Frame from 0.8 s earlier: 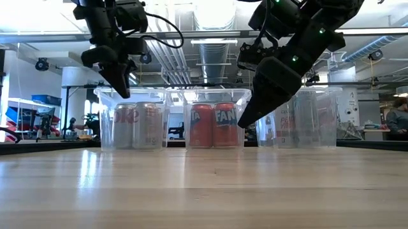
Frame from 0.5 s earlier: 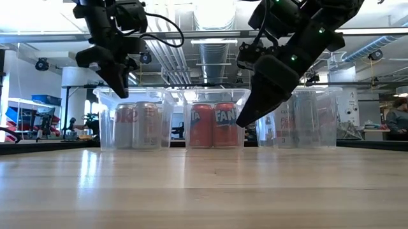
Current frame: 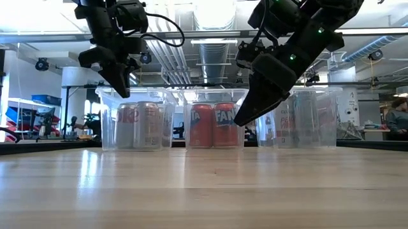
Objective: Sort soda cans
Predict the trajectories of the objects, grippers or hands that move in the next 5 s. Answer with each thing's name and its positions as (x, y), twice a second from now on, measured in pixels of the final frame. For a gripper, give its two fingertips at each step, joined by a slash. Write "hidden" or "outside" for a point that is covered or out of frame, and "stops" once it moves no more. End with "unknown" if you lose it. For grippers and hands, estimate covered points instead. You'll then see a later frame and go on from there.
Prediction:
left gripper: (124, 98)/(129, 97) (125, 98)/(129, 97) (125, 97)/(131, 95) (141, 47)/(145, 48) (149, 9)/(154, 18) (141, 8)/(148, 26) (124, 12)/(134, 29) (114, 21)/(124, 36) (105, 30)/(114, 43) (98, 38)/(107, 49) (99, 43)/(107, 54)
right gripper: (234, 122)/(239, 126) (234, 122)/(239, 126) (234, 121)/(239, 125) (231, 59)/(232, 66) (259, 16)/(256, 28) (294, 12)/(287, 26) (321, 11)/(312, 27) (327, 19)/(319, 31) (326, 28)/(321, 36) (327, 35)/(325, 39) (334, 29)/(333, 33)

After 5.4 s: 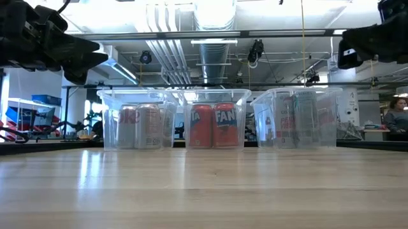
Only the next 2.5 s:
left gripper: (100, 46)/(108, 57) (101, 52)/(110, 62) (103, 59)/(111, 68) (103, 64)/(111, 73) (104, 68)/(111, 77) (104, 71)/(112, 79)
right gripper: (344, 32)/(342, 36) (340, 47)/(339, 51) stops

